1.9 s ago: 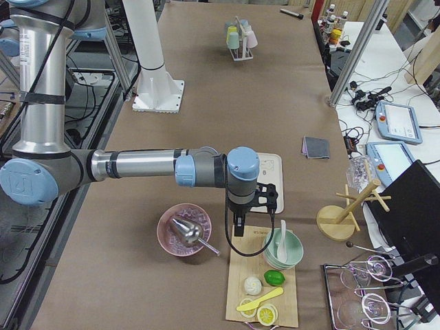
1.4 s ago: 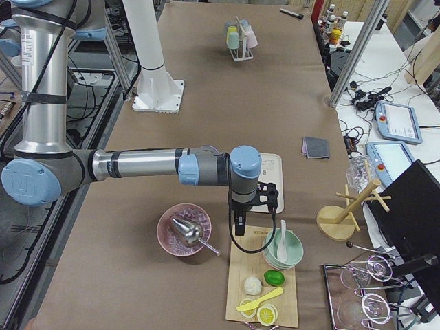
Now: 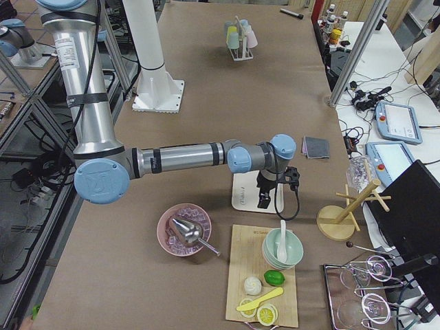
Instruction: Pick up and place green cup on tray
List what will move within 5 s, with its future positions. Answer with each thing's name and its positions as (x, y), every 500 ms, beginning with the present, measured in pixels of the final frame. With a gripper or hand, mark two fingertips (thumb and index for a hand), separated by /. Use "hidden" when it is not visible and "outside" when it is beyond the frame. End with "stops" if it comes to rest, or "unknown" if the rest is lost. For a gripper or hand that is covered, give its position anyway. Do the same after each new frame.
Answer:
green-handled reacher tool: (38, 304) (39, 305) (40, 304) (44, 290) (48, 280) (45, 289) (42, 299) (40, 304) (41, 304) hidden hidden
robot's left gripper: outside (250, 0)/(248, 6) (242, 9)/(232, 16) (233, 17)/(220, 24) (232, 20)/(219, 23) (228, 28)/(219, 27) (229, 39)/(221, 35) (231, 41)/(223, 37) (232, 45)/(224, 41) (235, 44)/(227, 40) (236, 45)/(228, 41)
robot's right gripper: (259, 188)/(260, 207) (258, 192)/(258, 209) (258, 199)/(259, 213) (257, 203)/(258, 215) (255, 206)/(256, 217) (255, 209)/(255, 216) (254, 211)/(254, 217) (253, 212)/(253, 217) (253, 213)/(253, 215) (253, 211)/(253, 212) (253, 205)/(253, 206)

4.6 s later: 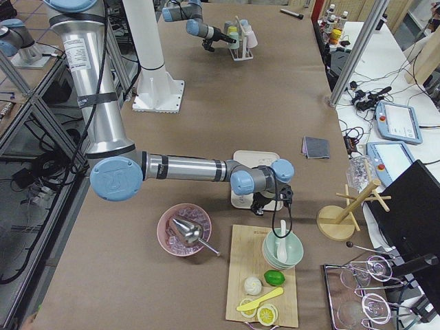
pale green cup: (233, 41) (233, 40) (234, 40) (234, 40) (234, 36) (235, 32) (236, 26) (239, 13) (245, 18) (252, 35) (260, 51)
cream rectangular tray: (256, 180) (262, 172) (267, 165) (272, 157) (266, 133) (259, 110) (253, 91) (245, 88) (243, 88) (243, 91) (243, 94)
green-handled reacher tool: hidden hidden hidden (40, 304) hidden hidden hidden hidden hidden hidden (43, 230)
person's hand: (36, 313)/(34, 318) (35, 314)/(34, 317) (33, 314)/(34, 317) (32, 314)/(34, 317) outside outside outside outside outside outside (15, 322)/(33, 314)
robot's left gripper: (235, 44)/(228, 40) (236, 46)/(228, 42) (238, 46)/(230, 42) (239, 45)/(232, 41) (242, 39)/(236, 37) (242, 36)/(236, 34) (241, 31)/(235, 29) (242, 13)/(237, 11) (250, 16)/(245, 17) (261, 27)/(256, 32) (266, 48)/(260, 56)
robot's right gripper: (253, 209)/(253, 210) (254, 204)/(254, 205) (259, 199)/(259, 200) (266, 184)/(266, 185) (265, 149)/(265, 150) (256, 122)/(256, 123) (248, 108)/(248, 109) (241, 103)/(241, 104) (239, 106)/(239, 107) (243, 103)/(242, 109) (254, 105)/(252, 120)

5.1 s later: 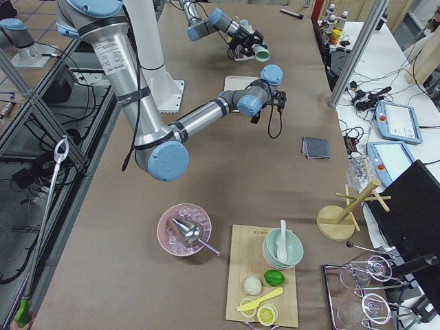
pale green cup: (261, 53) (258, 66) (257, 75) (256, 76) (254, 78) (253, 83) (251, 86) stops
green-handled reacher tool: (43, 230) (43, 269) (43, 292) (46, 284) (46, 282) (45, 285) (44, 286) (44, 287) (43, 289) stops
person's hand: (15, 322)/(33, 314) (23, 318)/(33, 318) (28, 315)/(33, 320) (26, 313)/(35, 317) (24, 311)/(35, 316) (23, 310)/(33, 316) (23, 310)/(32, 316) (24, 309)/(32, 316) stops
robot's left gripper: (266, 50)/(259, 58) (262, 66)/(253, 74) (262, 76)/(253, 82) (261, 76)/(252, 80) (259, 83)/(250, 86) (257, 87)/(249, 90) (254, 90)/(246, 94) stops
robot's right gripper: (255, 106)/(253, 122) (257, 127)/(255, 146) (254, 155)/(253, 176) (251, 183)/(252, 205) (245, 194)/(246, 218) (238, 203)/(239, 226) (238, 206)/(238, 230) (238, 207)/(238, 231) stops

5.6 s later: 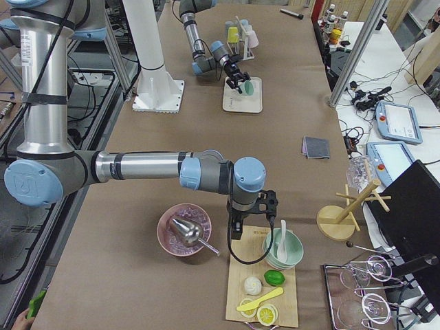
pale green cup: (247, 87) (247, 87) (247, 87) (248, 90) (249, 94) stops
green-handled reacher tool: (42, 294) (41, 301) (39, 306) hidden hidden hidden hidden (38, 308) (38, 303) stops
person's hand: (28, 309)/(34, 318) (32, 310)/(34, 319) (35, 312)/(32, 320) (36, 314)/(33, 321) (36, 315)/(33, 322) (35, 316)/(32, 323) (32, 317)/(31, 324) (29, 318)/(30, 325) (22, 316)/(27, 326) (20, 318)/(24, 328) (19, 318)/(24, 328)
robot's left gripper: (250, 91)/(242, 95) (250, 91)/(242, 95) (250, 91)/(241, 95) (251, 90)/(241, 95) (251, 90)/(240, 95) (255, 84)/(243, 90) (274, 63)/(263, 71) (299, 27)/(291, 38) (292, 7)/(288, 15) (268, 4)/(269, 9) outside

